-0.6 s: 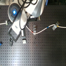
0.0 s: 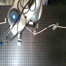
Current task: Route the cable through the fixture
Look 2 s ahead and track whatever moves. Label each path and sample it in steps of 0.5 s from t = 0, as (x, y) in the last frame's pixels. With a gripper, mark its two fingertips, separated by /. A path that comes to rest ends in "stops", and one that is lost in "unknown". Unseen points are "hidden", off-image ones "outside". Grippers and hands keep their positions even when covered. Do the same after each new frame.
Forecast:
robot's right gripper: (24, 26)/(24, 25) (22, 27)/(22, 27) (18, 25)/(18, 25) (18, 23)/(19, 23) (18, 23)/(18, 22)

